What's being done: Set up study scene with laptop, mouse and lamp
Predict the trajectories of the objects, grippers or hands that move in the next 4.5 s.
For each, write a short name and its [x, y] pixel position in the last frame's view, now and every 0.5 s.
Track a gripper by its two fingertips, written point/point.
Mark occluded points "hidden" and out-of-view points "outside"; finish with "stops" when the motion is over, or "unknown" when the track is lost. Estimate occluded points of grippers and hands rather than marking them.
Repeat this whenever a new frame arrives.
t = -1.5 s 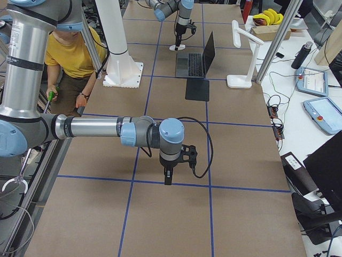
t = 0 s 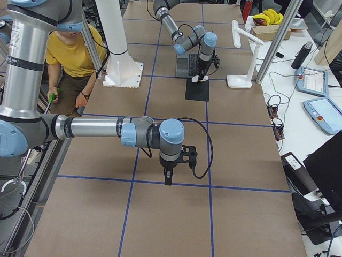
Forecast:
robot's left gripper: [198, 78]/[198, 83] [195, 78]/[195, 86] [195, 72]/[195, 79] [190, 54]/[189, 60] [189, 28]/[186, 34] [189, 6]/[186, 11] outside stops

